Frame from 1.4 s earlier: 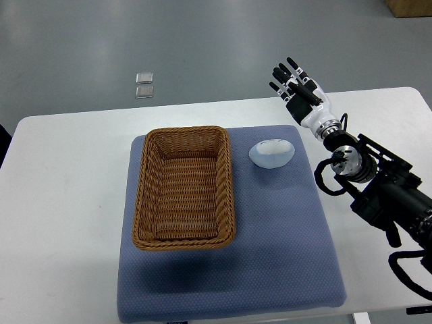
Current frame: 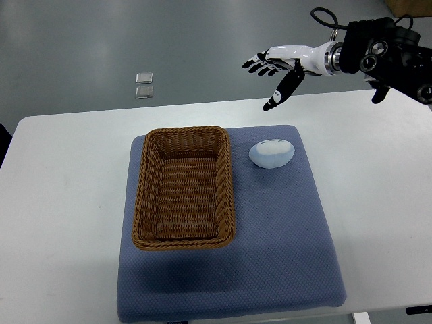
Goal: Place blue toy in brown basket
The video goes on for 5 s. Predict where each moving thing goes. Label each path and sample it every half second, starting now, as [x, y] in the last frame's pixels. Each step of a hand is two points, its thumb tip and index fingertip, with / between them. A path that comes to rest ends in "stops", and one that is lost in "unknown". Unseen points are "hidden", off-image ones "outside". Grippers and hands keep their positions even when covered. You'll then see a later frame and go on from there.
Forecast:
pale blue oval toy: [272, 153] [272, 153] [272, 153] [273, 152] [276, 150] [241, 150] [196, 152] [181, 165] [183, 178] stops
five-fingered robot hand: [265, 108]/[244, 66] [273, 133]/[250, 95] [276, 157]/[254, 121] [275, 162]/[258, 129] [274, 157]/[266, 131] [241, 158]/[231, 133] [199, 159]/[186, 135] [183, 173]/[171, 150] [190, 189]/[168, 162] [208, 160]/[189, 133] [232, 105]/[226, 81]

